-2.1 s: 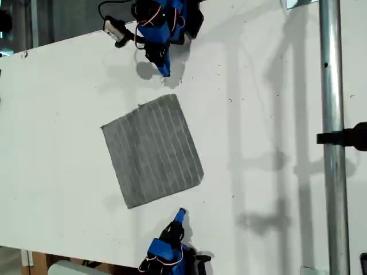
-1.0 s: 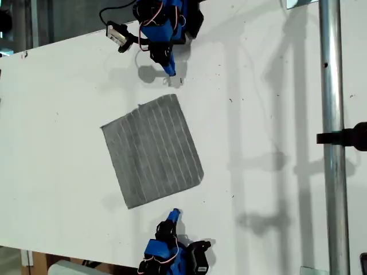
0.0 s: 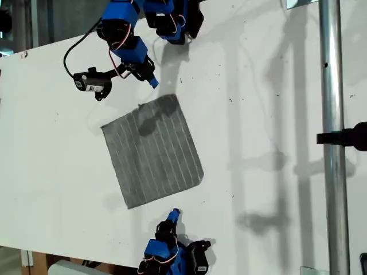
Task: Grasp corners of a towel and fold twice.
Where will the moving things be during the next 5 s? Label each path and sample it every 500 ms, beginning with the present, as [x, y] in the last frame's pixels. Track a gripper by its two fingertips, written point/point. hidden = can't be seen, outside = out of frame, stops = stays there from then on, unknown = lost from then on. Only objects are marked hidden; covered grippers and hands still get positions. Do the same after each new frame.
robot's left gripper: [177, 211]/[177, 211] [177, 211]/[177, 211] [177, 211]/[177, 211] [177, 211]/[177, 211] [177, 211]/[177, 211] [172, 209]/[172, 209] [164, 193]/[164, 192] [174, 176]/[177, 171] [182, 176]/[190, 163] [188, 179]/[195, 166] [191, 175]/[192, 173]
robot's right gripper: [154, 85]/[154, 85] [149, 90]/[137, 79] [161, 95]/[150, 84] [165, 97]/[154, 87] [166, 102]/[166, 102] stops

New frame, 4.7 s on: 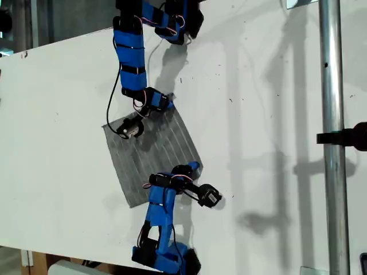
gray striped towel: [153, 150] [153, 150] [168, 146] [171, 145] [153, 150] [145, 152] [145, 153] [146, 152] stops
robot's left gripper: [190, 178]/[195, 167] [192, 173]/[192, 173] [201, 175]/[202, 175] [206, 184]/[206, 183] [160, 183]/[160, 183] [139, 191]/[140, 190] [152, 189]/[152, 189] [158, 188]/[158, 188] [161, 200]/[164, 189] [154, 211]/[155, 198] [158, 216]/[158, 210]
robot's right gripper: [166, 102]/[166, 102] [166, 102]/[166, 102] [178, 97]/[178, 96] [180, 99]/[180, 99] [137, 113]/[137, 113] [114, 118]/[114, 118] [131, 114]/[131, 114] [141, 112]/[141, 111] [143, 106]/[135, 97] [126, 94]/[120, 80] [131, 71]/[132, 55]

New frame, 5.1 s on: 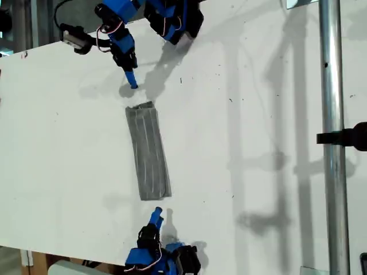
gray striped towel: [149, 151] [149, 151] [149, 151] [149, 151] [149, 151] [150, 151] [155, 118] [164, 115] [157, 128] [161, 132] [161, 132]
robot's left gripper: [159, 215]/[159, 210] [173, 208]/[173, 208] stops
robot's right gripper: [134, 70]/[136, 54] [159, 73]/[162, 62] [145, 74]/[147, 59] [137, 89]/[134, 73] [139, 109]/[139, 92] [145, 114]/[145, 113] [144, 77]/[144, 77] [154, 93]/[154, 92] [144, 124]/[144, 124] [139, 138]/[139, 125] [120, 111]/[121, 107]

